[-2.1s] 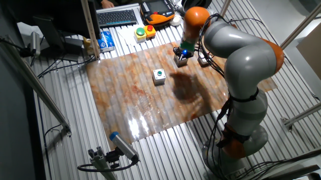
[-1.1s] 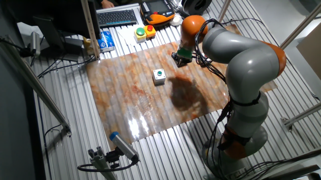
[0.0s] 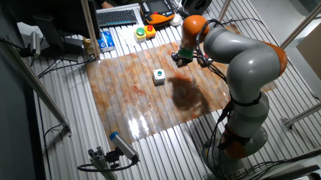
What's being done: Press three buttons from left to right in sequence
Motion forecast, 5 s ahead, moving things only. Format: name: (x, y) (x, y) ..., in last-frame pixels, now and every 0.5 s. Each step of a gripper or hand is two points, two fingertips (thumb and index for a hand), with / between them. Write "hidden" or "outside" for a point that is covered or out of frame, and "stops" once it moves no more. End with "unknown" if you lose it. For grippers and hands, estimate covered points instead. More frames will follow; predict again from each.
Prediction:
gripper: (177, 63)/(180, 64) (176, 63)/(180, 64) (176, 64)/(180, 64) (177, 64)/(178, 64) (175, 64)/(176, 64) (171, 64)/(172, 64) (167, 64)/(169, 64) (163, 66)/(164, 66) (161, 66)/(163, 66) (159, 66)/(165, 66) (159, 66)/(166, 66)

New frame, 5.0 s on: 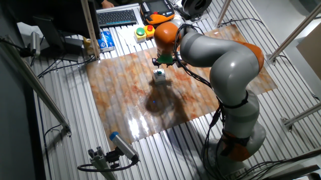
gripper: (159, 66)/(166, 66) (160, 67)/(165, 66) (160, 67)/(164, 67) (160, 67)/(164, 67) (160, 67)/(164, 67) (159, 66)/(165, 67) (160, 67)/(164, 67) (160, 68)/(166, 69) (159, 72)/(166, 72) stops

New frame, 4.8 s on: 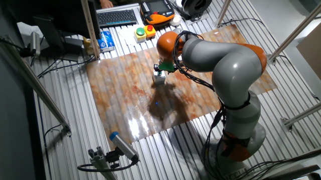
human hand: (113, 6)/(109, 8) (113, 6)/(109, 8) (113, 6)/(109, 8) (113, 6)/(109, 8) (113, 6)/(109, 8) (113, 6)/(109, 8) (113, 6)/(109, 8) (113, 6)/(109, 8) (114, 6)/(110, 7) (117, 4)/(114, 7) (119, 3)/(117, 6)
gripper: (160, 72)/(167, 73) (160, 72)/(167, 73) (160, 72)/(167, 73) (160, 72)/(167, 73) (160, 72)/(167, 73) (160, 72)/(167, 73) (159, 71)/(167, 71) (161, 71)/(165, 71) (165, 70)/(166, 70) (168, 69)/(168, 69) (170, 68)/(170, 68)

